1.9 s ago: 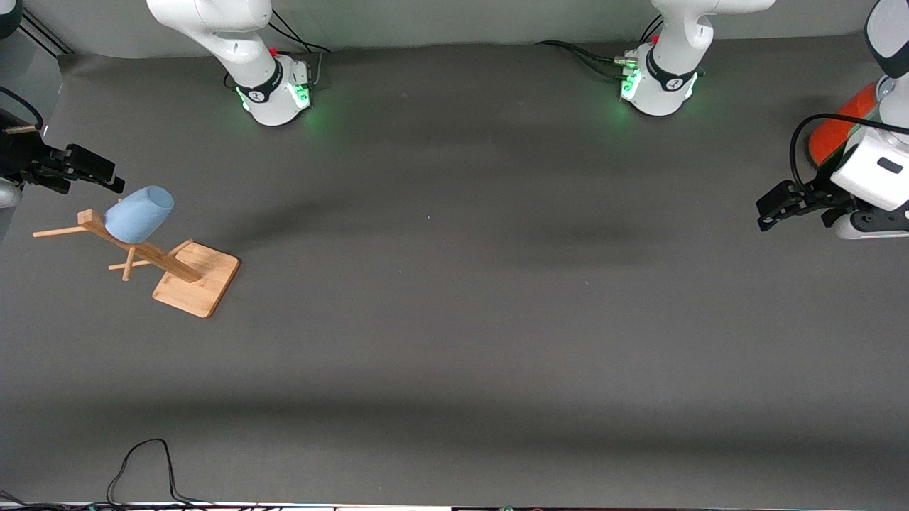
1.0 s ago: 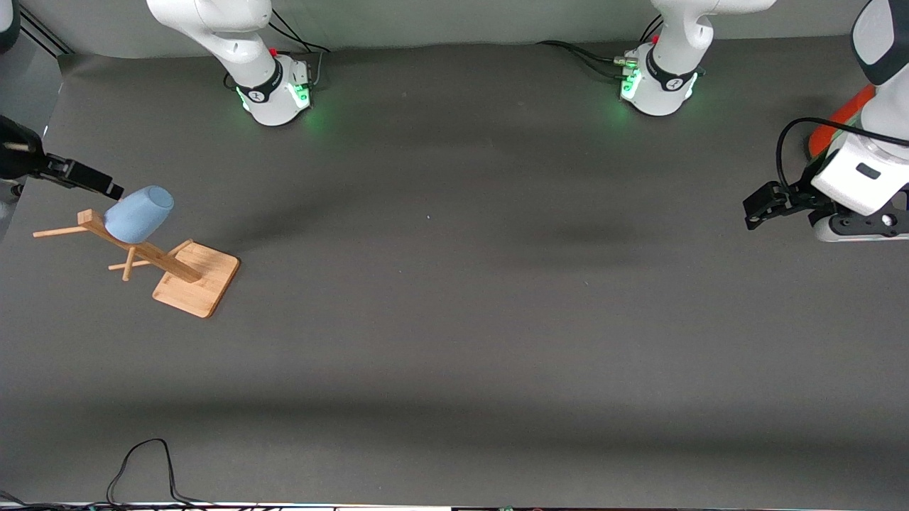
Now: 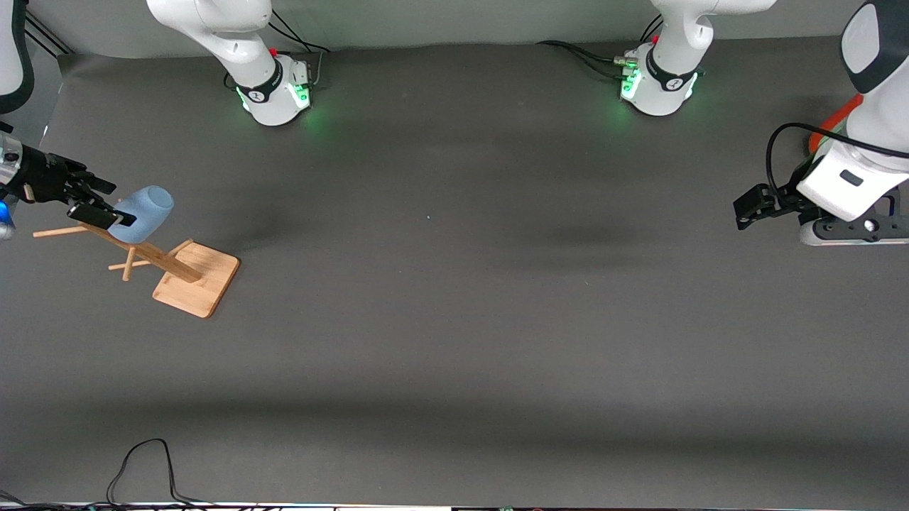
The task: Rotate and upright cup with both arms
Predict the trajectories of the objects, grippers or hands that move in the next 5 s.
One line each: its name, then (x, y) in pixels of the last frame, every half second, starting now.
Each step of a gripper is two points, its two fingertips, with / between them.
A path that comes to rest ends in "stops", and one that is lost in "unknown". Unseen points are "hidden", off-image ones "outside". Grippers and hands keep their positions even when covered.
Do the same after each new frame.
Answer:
light blue cup: (139, 214) (139, 214) (141, 210) (144, 203) (234, 198) (349, 207) (424, 217) (468, 228) (480, 245) (492, 263) hidden
robot's left gripper: (741, 223)/(798, 222) (739, 225)/(796, 223) (731, 225)/(788, 225) (731, 226)/(788, 225) (731, 226)/(788, 225) (728, 230)/(784, 229) (723, 236)/(778, 235) (713, 248)/(767, 248) (688, 260)/(741, 262) (613, 271)/(663, 267) (519, 313)/(563, 302)
robot's right gripper: (114, 191)/(133, 220) (131, 196)/(147, 225) (134, 199)/(147, 225) (129, 191)/(141, 218) (227, 182)/(239, 213) (345, 189)/(359, 220) (428, 202)/(441, 230) (463, 212)/(471, 239) (460, 216)/(468, 250) (412, 225)/(430, 263) (266, 237)/(297, 271)

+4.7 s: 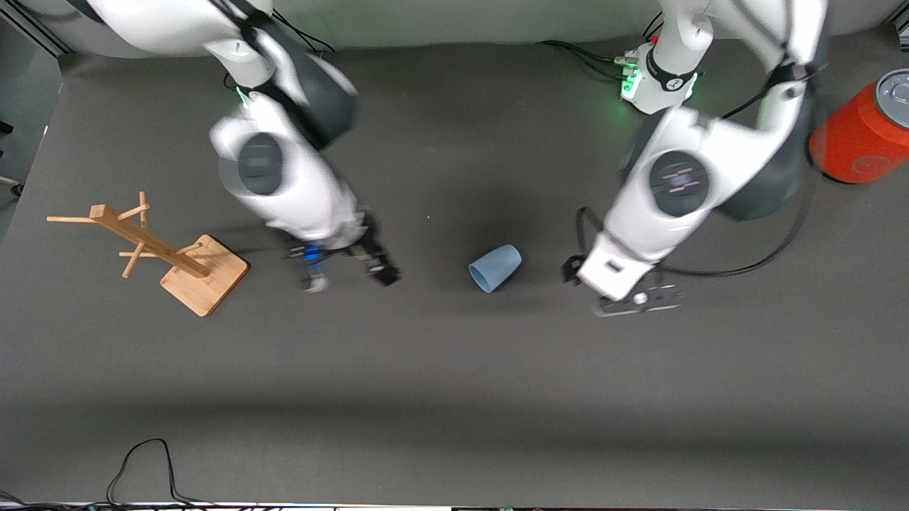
light blue cup: (496, 268) hidden hidden hidden hidden hidden (588, 297) (551, 298) (537, 298) (527, 298) (544, 320)
robot's left gripper: (576, 280)/(624, 273) (508, 321)/(550, 311) (501, 314)/(538, 312) (520, 303)/(551, 309) (540, 302)/(546, 304) (557, 299)/(561, 300) (606, 302)/(610, 302) (566, 302)/(570, 302) (535, 300)/(538, 300) (528, 295)/(552, 295) (515, 281)/(556, 278)
robot's right gripper: (370, 233)/(391, 272) (230, 239)/(266, 267) (133, 237)/(179, 250) (112, 208)/(159, 212) (102, 181)/(151, 182) (92, 194)/(143, 195) (98, 196)/(150, 197) (98, 199)/(151, 201) (93, 197)/(147, 200) (95, 190)/(148, 192) (109, 191)/(159, 192)

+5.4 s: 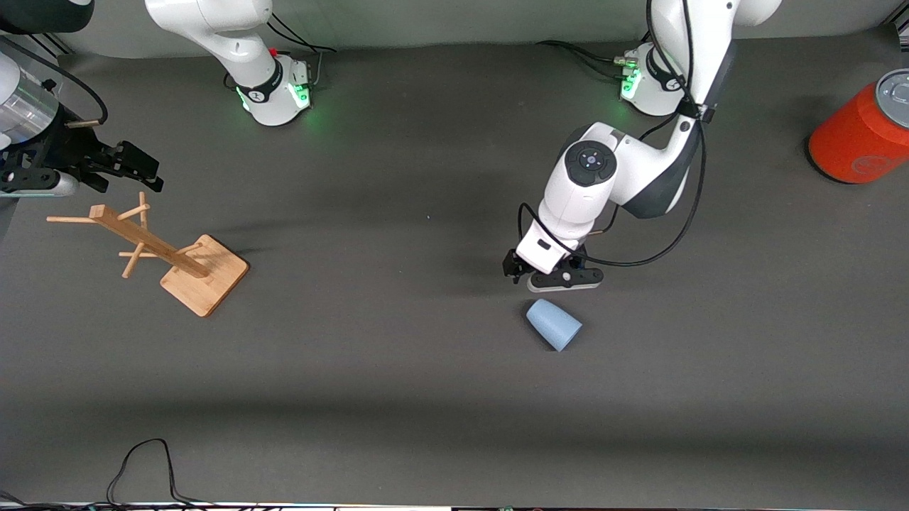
light blue cup: (554, 325) (555, 321) (557, 317) (560, 313) (564, 308) (548, 305) (530, 303) (516, 294) (507, 290) stops
robot's left gripper: (516, 279)/(558, 275) (560, 313)/(603, 310) (549, 333)/(585, 328) (539, 326)/(558, 322) (548, 325)/(552, 325) (551, 326)/(555, 326) (513, 312)/(517, 311) (500, 303)/(505, 301) (483, 301)/(519, 289) (506, 300)/(550, 287) (628, 305)/(680, 300)
robot's right gripper: (108, 187)/(158, 187) (107, 187)/(158, 187) (113, 192)/(164, 190) (120, 198)/(170, 197) (119, 199)/(169, 198) (117, 200)/(167, 199) (110, 200)/(161, 199) (104, 201)/(156, 200) (98, 203)/(150, 202) (108, 204)/(158, 202) (117, 207)/(167, 205)

